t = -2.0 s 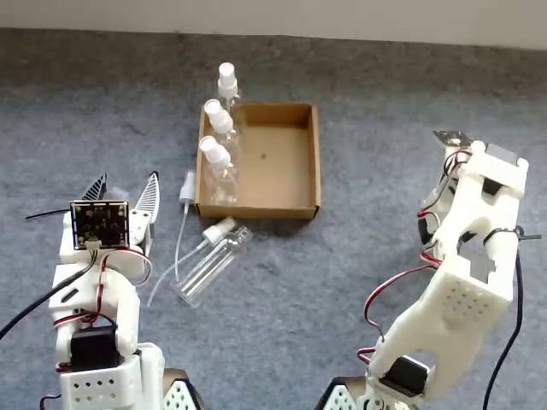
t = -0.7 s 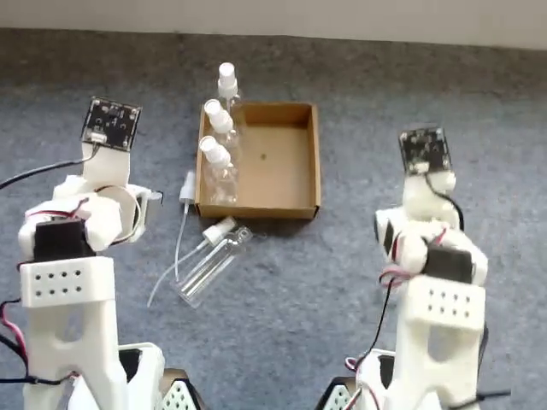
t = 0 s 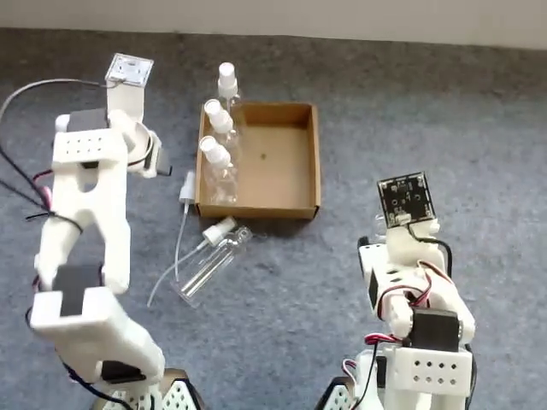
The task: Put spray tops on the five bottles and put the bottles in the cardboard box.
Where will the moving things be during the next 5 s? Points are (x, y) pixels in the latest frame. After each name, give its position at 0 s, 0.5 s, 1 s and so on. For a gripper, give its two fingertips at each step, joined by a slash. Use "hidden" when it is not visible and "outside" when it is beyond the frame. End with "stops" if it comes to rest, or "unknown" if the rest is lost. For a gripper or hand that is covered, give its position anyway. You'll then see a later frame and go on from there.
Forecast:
clear plastic bottle: (391, 237) (391, 237) (391, 237) (391, 237) (376, 239) (361, 242) (295, 208) (286, 222) (286, 224) (286, 226) (286, 228)
white spray top with tube: (184, 215) (184, 215) (184, 215) (179, 218) (135, 198) (91, 178) (129, 132) (272, 107) (315, 101) (338, 101) (332, 107)
left gripper: (121, 168)/(170, 172) (142, 170)/(188, 175) (156, 172)/(197, 177) (173, 180)/(191, 184) (129, 158)/(150, 160) (85, 137)/(109, 137) (112, 69)/(145, 72) (267, 39)/(306, 53) (326, 37)/(360, 50) (359, 39)/(390, 52) (350, 47)/(380, 61)
right gripper: (362, 238)/(406, 229) (362, 238)/(406, 229) (362, 238)/(406, 229) (362, 238)/(406, 229) (348, 240)/(391, 228) (335, 242)/(376, 227) (268, 202)/(307, 182) (257, 208)/(296, 190) (257, 211)/(297, 192) (257, 214)/(298, 194) (257, 216)/(299, 197)

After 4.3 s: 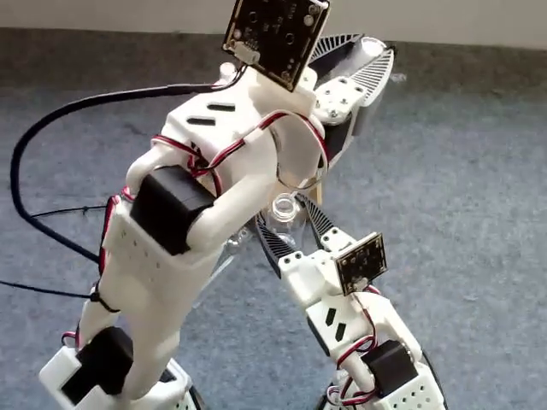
clear plastic bottle: (286, 225) (286, 227) (286, 230) (285, 232) (285, 233) (288, 233) (298, 229) stops
white spray top with tube: (340, 98) (335, 104) (329, 110) (324, 115) (324, 120) (330, 143) (317, 175) (297, 203) stops
left gripper: (362, 35)/(393, 49) (353, 44)/(384, 58) (344, 53)/(375, 67) (336, 59)/(367, 74) (336, 62)/(368, 77) (345, 91)/(375, 108) (323, 135)/(351, 151) (288, 168)/(318, 187) (274, 138)/(309, 164) (268, 148)/(302, 172) (258, 144)/(294, 169)
right gripper: (257, 213)/(297, 193) (257, 215)/(299, 196) (257, 218)/(300, 199) (257, 220)/(301, 202) (258, 220)/(300, 202) (262, 220)/(305, 202) (272, 217)/(318, 196) (271, 217)/(316, 195) (271, 218)/(315, 196) stops

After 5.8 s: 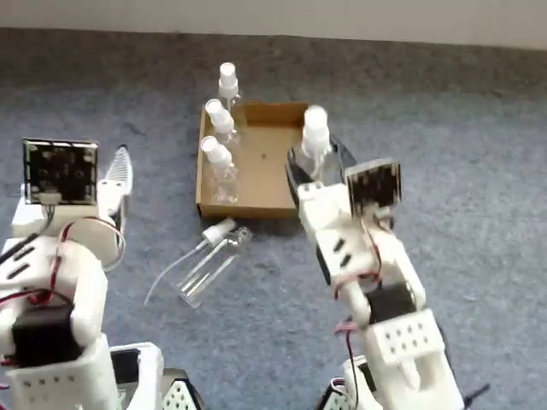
clear plastic bottle: (314, 171) (288, 104) (285, 109) (282, 114) (279, 119) (282, 119) (285, 121) stops
white spray top with tube: (315, 143) (287, 74) (285, 79) (284, 85) (282, 90) (286, 89) (290, 95) (291, 104) (290, 103) stops
left gripper: (72, 149)/(124, 146) (50, 196)/(97, 189) (52, 198)/(99, 190) (54, 199)/(101, 191) stops
right gripper: (291, 151)/(332, 138) (267, 90)/(304, 82) (265, 92)/(303, 85) (263, 95)/(301, 89) (261, 97)/(299, 92) (263, 97)/(302, 93) (268, 100)/(305, 96) (269, 96)/(306, 91) (268, 74)/(307, 70) (267, 53)/(307, 49) (270, 32)/(315, 29)

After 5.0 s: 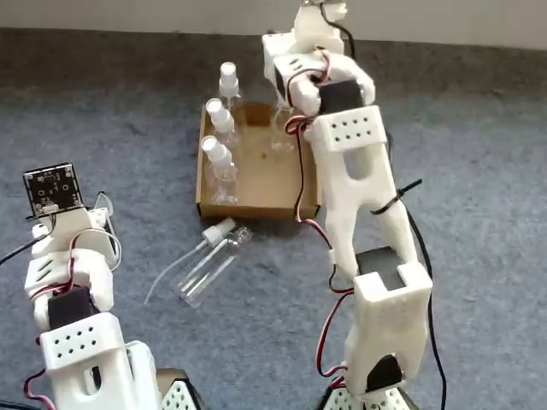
clear plastic bottle: (212, 267) (212, 267) (212, 267) (212, 267) (212, 268) (217, 271) (245, 272) (310, 268) (363, 269) hidden hidden
left gripper: (56, 200)/(103, 192) (65, 207)/(116, 209) (98, 222)/(151, 237) (10, 202)/(51, 205) (0, 204)/(22, 206) (0, 204)/(24, 207) (0, 204)/(24, 206) (0, 205)/(26, 207) (17, 209)/(52, 213) (61, 217)/(104, 224) (105, 226)/(155, 235)
right gripper: (270, 32)/(315, 29) (295, 73)/(344, 67) (308, 154)/(355, 141) (203, 252)/(243, 250) (191, 259)/(229, 269) (203, 261)/(235, 271) (231, 258)/(263, 265) (294, 256)/(326, 257) (358, 255)/(390, 253) (386, 246)/(419, 246) (415, 237)/(447, 239)

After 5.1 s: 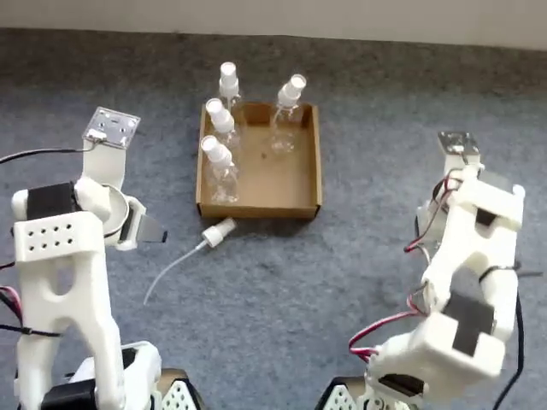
left gripper: (114, 227)/(166, 237) (114, 227)/(165, 236) (114, 225)/(165, 235) (114, 225)/(165, 235) (114, 225)/(165, 235) (156, 249)/(201, 271) (171, 233)/(209, 254) (196, 222)/(232, 242) (196, 232)/(232, 253) (205, 231)/(224, 246) (163, 241)/(178, 255)
right gripper: (421, 236)/(453, 237) (421, 242)/(453, 243) (416, 255)/(448, 252) (416, 251)/(448, 250) (415, 251)/(448, 250) (404, 217)/(438, 214) (408, 222)/(444, 218) (403, 241)/(439, 235) stops

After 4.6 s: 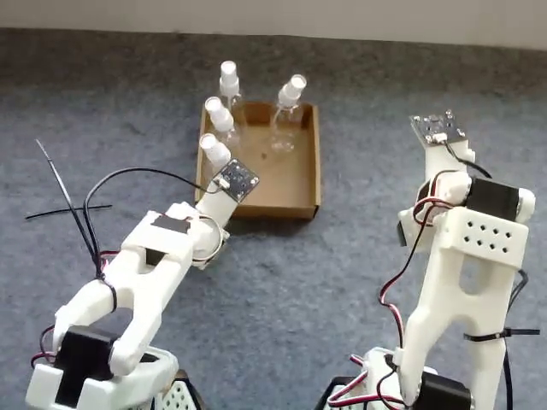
white spray top with tube: (192, 251) hidden hidden (104, 261) (104, 261) (105, 261) (106, 257) (105, 247) (107, 241) (110, 237) (116, 220)
left gripper: (207, 231)/(222, 244) (152, 243)/(168, 257) (137, 243)/(148, 263) (118, 235)/(126, 260) (110, 240)/(139, 245) (119, 259)/(158, 248) (122, 256)/(160, 246) (109, 260)/(148, 250) (112, 259)/(145, 250) (119, 256)/(144, 250) (117, 246)/(137, 244)
right gripper: (403, 241)/(439, 235) (403, 241)/(439, 235) (403, 241)/(439, 235) (403, 241)/(439, 235) (399, 246)/(436, 238) (397, 248)/(433, 239) (397, 248)/(433, 239) (394, 248)/(431, 239) (393, 248)/(430, 239) (392, 248)/(429, 239) (394, 252)/(431, 243)

